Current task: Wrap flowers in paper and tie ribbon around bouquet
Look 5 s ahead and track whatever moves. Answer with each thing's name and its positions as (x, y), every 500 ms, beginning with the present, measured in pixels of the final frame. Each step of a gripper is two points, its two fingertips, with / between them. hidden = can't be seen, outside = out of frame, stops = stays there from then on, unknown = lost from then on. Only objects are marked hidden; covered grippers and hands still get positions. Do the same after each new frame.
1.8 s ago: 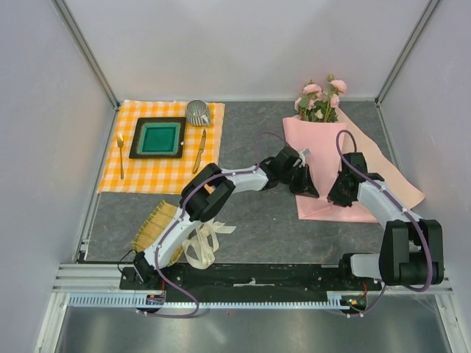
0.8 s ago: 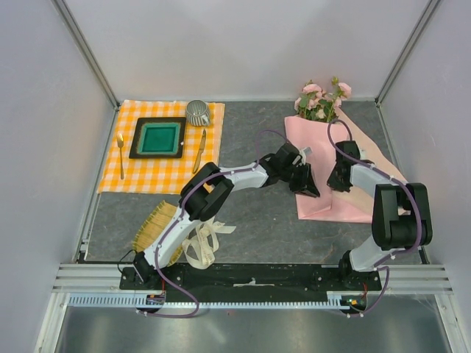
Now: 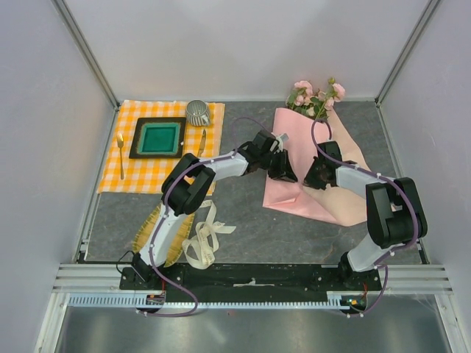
robot's right gripper: (305, 184)/(305, 184) (368, 191)/(379, 208) (369, 200)/(376, 215) (366, 204)/(366, 205) (356, 203)/(363, 222) (355, 205)/(355, 207) (356, 199)/(356, 199) (347, 182)/(347, 182) (336, 177)/(340, 180) (379, 202)/(389, 224) (379, 198)/(390, 215)

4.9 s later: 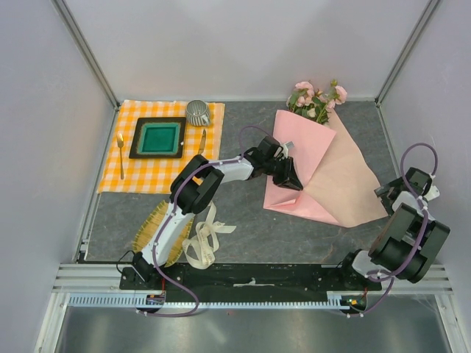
pink wrapping paper: (322, 171) (322, 171) (321, 170) (315, 168) (308, 162) (310, 161) (303, 156) (302, 156) stops
robot's left gripper: (300, 189)/(302, 189) (300, 189)/(302, 189) (300, 189)/(302, 189) (298, 190)/(301, 189) (296, 188)/(298, 188) (296, 189)/(298, 188) (296, 189)/(297, 189) (293, 190)/(295, 190) (295, 199)/(295, 199) (293, 205)/(294, 205) (291, 206)/(291, 205)
robot's right gripper: (379, 197)/(391, 216) (387, 203)/(393, 211) (383, 202)/(383, 202) (359, 173)/(359, 173) (350, 144)/(350, 144) (364, 149)/(364, 149) (339, 122)/(339, 122) (312, 120)/(312, 120) (313, 119)/(313, 119) (294, 124)/(294, 124) (291, 130)/(291, 130)

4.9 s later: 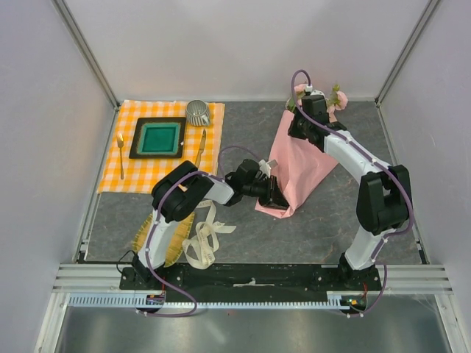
robot's left gripper: (289, 207)/(290, 207) (293, 208)/(293, 208) (287, 211)/(289, 210) (273, 218)/(276, 218) (281, 183)/(290, 182) (267, 180)/(280, 178) (272, 177)/(275, 176) (270, 177)/(277, 175) (271, 165)/(281, 161) (277, 166)/(277, 166) (274, 171)/(274, 171)
robot's right gripper: (290, 130)/(290, 130) (291, 131)/(291, 131) (280, 137)/(280, 137) (277, 145)/(277, 145) (283, 138)/(283, 138) (281, 135)/(281, 135) (281, 135)/(281, 135) (279, 134)/(279, 134) (276, 141)/(276, 141) (272, 140)/(280, 141) (283, 163)/(286, 163)

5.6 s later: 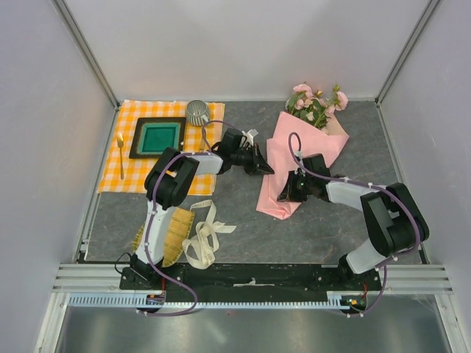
pink flowers: (316, 111) (316, 111) (316, 111) (316, 111) (316, 111) (315, 111) (313, 112) (301, 112) stops
robot's left gripper: (273, 172)/(273, 172) (275, 166)/(275, 166) (274, 168)/(274, 168) (273, 168)/(273, 168) (264, 165)/(275, 161) (261, 165)/(276, 162) (270, 173)/(270, 173) (274, 181)/(274, 181) stops
robot's right gripper: (278, 199)/(278, 199) (282, 203)/(282, 203) (284, 197)/(284, 197) (281, 209)/(281, 209) (280, 208)/(280, 208) (280, 208)/(280, 208) (282, 208)/(282, 208) (310, 176)/(313, 179) (310, 172)/(310, 172) (325, 157)/(325, 157) (328, 146)/(328, 146)

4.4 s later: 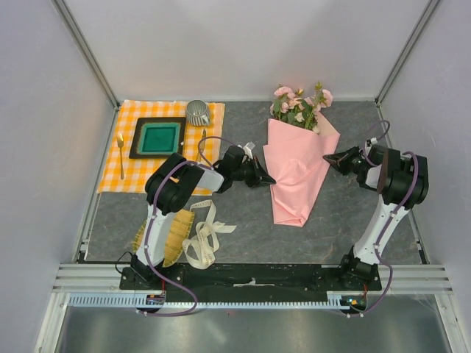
robot's right gripper: (325, 158)/(325, 158) (328, 146)/(328, 146) (335, 136)/(335, 137) (317, 157)/(321, 161) (304, 207)/(304, 207) (298, 217)/(298, 217) (303, 207)/(303, 207) (317, 205)/(317, 205) (314, 194)/(314, 194) (326, 178)/(326, 178) (331, 162)/(331, 162)

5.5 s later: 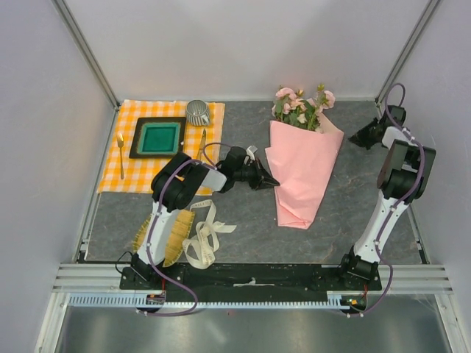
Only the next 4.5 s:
pink flowers: (302, 114) (303, 113) (303, 113) (305, 110) (309, 109) (314, 108) stops
pink wrapping paper: (303, 168) (308, 168) (308, 168) (328, 161) (342, 156) (352, 152) (356, 151) stops
cream ribbon: (205, 236) (205, 236) (205, 236) (205, 236) (205, 236) (205, 236) (205, 236) (207, 236) (227, 228) (251, 221)
robot's left gripper: (279, 185)/(279, 185) (282, 192)/(291, 182) (275, 182)/(285, 173) (300, 174)/(300, 174) (347, 163)/(347, 163) (319, 183)/(325, 167) (220, 198)/(225, 196) (178, 214)/(189, 208) (202, 206)/(222, 197) (222, 206)/(241, 203)
robot's right gripper: (350, 139)/(350, 140) (313, 147)/(325, 154) (295, 183)/(306, 187) (316, 160)/(329, 165) (333, 161)/(348, 168) (326, 168)/(343, 174) (260, 194)/(278, 192) (213, 240)/(216, 239) (274, 202)/(274, 202) (312, 192)/(312, 192)

